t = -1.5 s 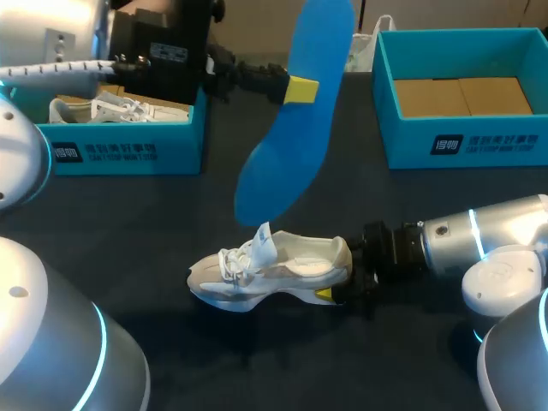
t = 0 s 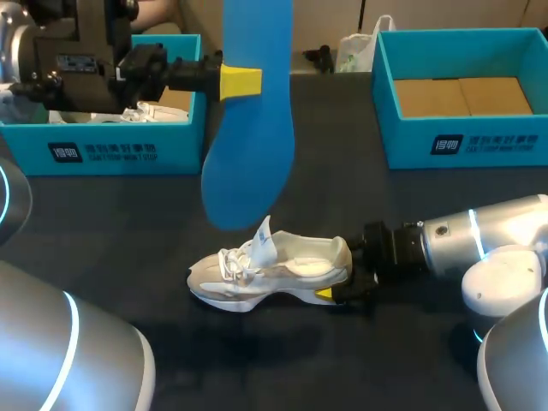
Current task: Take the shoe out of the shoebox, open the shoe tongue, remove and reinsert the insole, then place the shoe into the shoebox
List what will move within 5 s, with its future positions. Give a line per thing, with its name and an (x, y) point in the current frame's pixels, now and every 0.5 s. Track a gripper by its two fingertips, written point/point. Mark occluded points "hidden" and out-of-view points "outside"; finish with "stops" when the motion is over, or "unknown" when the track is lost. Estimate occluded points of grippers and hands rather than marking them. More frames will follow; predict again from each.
robot's right gripper: (316, 294)/(316, 260) (320, 295)/(321, 257) (331, 290)/(333, 253) (336, 282)/(341, 246) (327, 276)/(335, 240) (321, 277)/(330, 240) (315, 263)/(322, 224) (305, 258)/(309, 220) (307, 263)/(311, 230) (309, 253)/(310, 247) (307, 252)/(308, 250)

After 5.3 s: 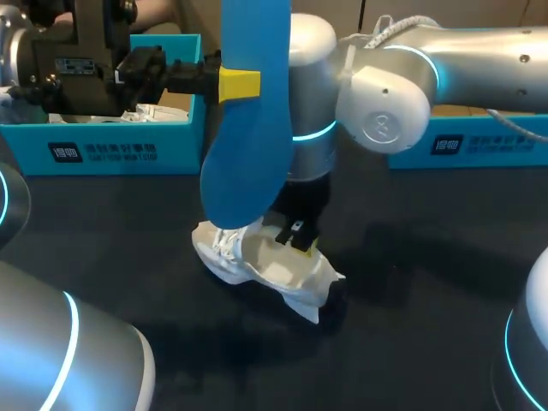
white sneaker: (266, 261) (267, 256) (275, 258) (285, 263) (294, 268) stops
robot's right gripper: (307, 256)/(308, 254) (298, 261)/(300, 260) (301, 278)/(304, 277) (315, 288)/(317, 288) (319, 295)/(321, 295) (301, 293)/(323, 293) (301, 276)/(348, 275) (296, 241)/(343, 245) (322, 219)/(364, 231) (324, 191)/(353, 207) (322, 178)/(341, 202)

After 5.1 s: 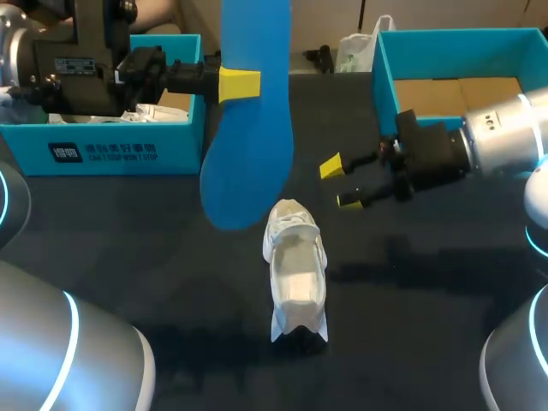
blue and black insole: (250, 116) (250, 116) (252, 99) (252, 91) (247, 103) (245, 120) (249, 140) (247, 157) (253, 172) (267, 185) (275, 184)
robot's left gripper: (260, 82)/(260, 84) (260, 82)/(260, 84) (256, 76)/(256, 78) (260, 85)/(261, 88) (249, 103)/(249, 106) (245, 130)/(246, 133) (248, 140)/(248, 143) (247, 171)/(247, 173) (257, 190)/(257, 192) (270, 197)/(270, 198) (281, 198)/(281, 199)
robot's right gripper: (321, 176)/(337, 201) (317, 169)/(325, 200) (314, 170)/(319, 202) (314, 170)/(320, 202) (314, 170)/(319, 202) (314, 170)/(319, 202) (314, 170)/(319, 202) (314, 170)/(319, 202) (313, 167)/(318, 200) (295, 161)/(303, 195) (283, 165)/(288, 188)

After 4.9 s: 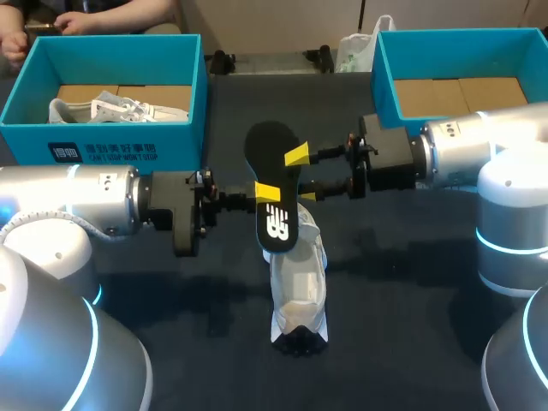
blue and black insole: (275, 184) (276, 184) (278, 184) (281, 187) (283, 193) stops
robot's left gripper: (280, 197)/(279, 198) (284, 200)/(283, 201) (284, 201)/(284, 202) (264, 185)/(261, 206) (232, 158)/(217, 188) (241, 129)/(212, 159) (269, 105)/(226, 133) (294, 108)/(242, 126) (312, 113)/(256, 121) (305, 124)/(249, 129) (280, 124)/(229, 143)
robot's right gripper: (285, 164)/(291, 190) (278, 173)/(281, 187) (279, 179)/(279, 181) (282, 181)/(282, 183) (282, 188)/(282, 190) stops

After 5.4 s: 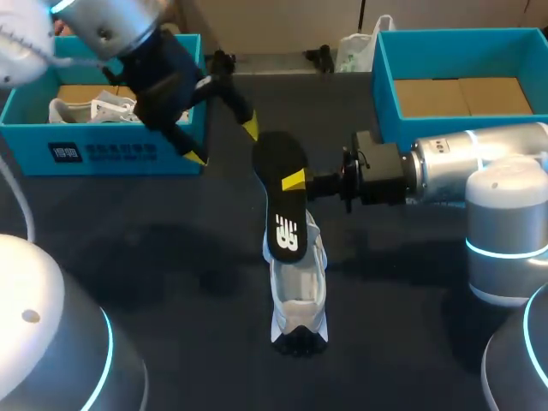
blue and black insole: (283, 193) (283, 193) (283, 193) (283, 193) (283, 193) (283, 193) (283, 193) (283, 193) (276, 199) (261, 216) (245, 232)
robot's left gripper: (254, 138)/(209, 161) (242, 144)/(208, 176) (240, 156)/(215, 194) (250, 160)/(235, 199) (264, 152)/(260, 193) (278, 161)/(278, 180) (282, 166)/(282, 176) (283, 172)/(283, 174) (277, 174)/(277, 177) (266, 197)/(266, 200) (251, 209)/(250, 212)
robot's right gripper: (282, 188)/(283, 190) (282, 188)/(283, 190) (282, 188)/(283, 190) (282, 188)/(283, 190) (282, 188)/(283, 190) (282, 188)/(283, 190) (282, 188)/(283, 190) (282, 188)/(282, 190) (293, 181)/(298, 195) (313, 178)/(322, 193) (340, 185)/(349, 177)

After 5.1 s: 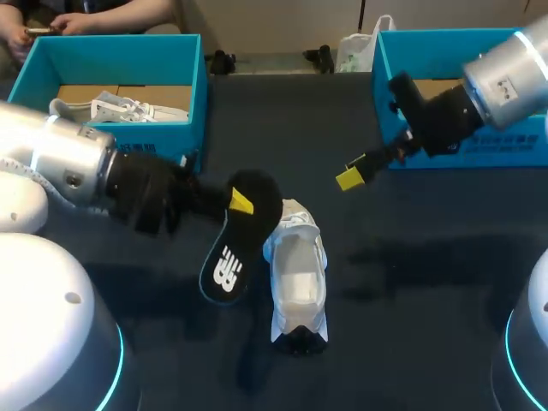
blue and black insole: (241, 235) (240, 280) (241, 283) (259, 297) (266, 297) (268, 301) (273, 305) (279, 304) (288, 301) (296, 299) (296, 297)
robot's left gripper: (251, 211)/(250, 214) (256, 260)/(255, 264) (257, 266)/(256, 270) (275, 285)/(274, 288) (280, 282)/(280, 286) (285, 289)/(284, 292) (287, 292)/(287, 295) (293, 291)/(293, 294) (303, 292)/(303, 296) (306, 289)/(306, 292) (306, 289)/(306, 292)
robot's right gripper: (340, 186)/(349, 175) (363, 236)/(365, 207) (361, 246)/(361, 213) (350, 282)/(343, 244) (345, 289)/(340, 251) (332, 308)/(334, 268) (330, 311)/(333, 271) stops

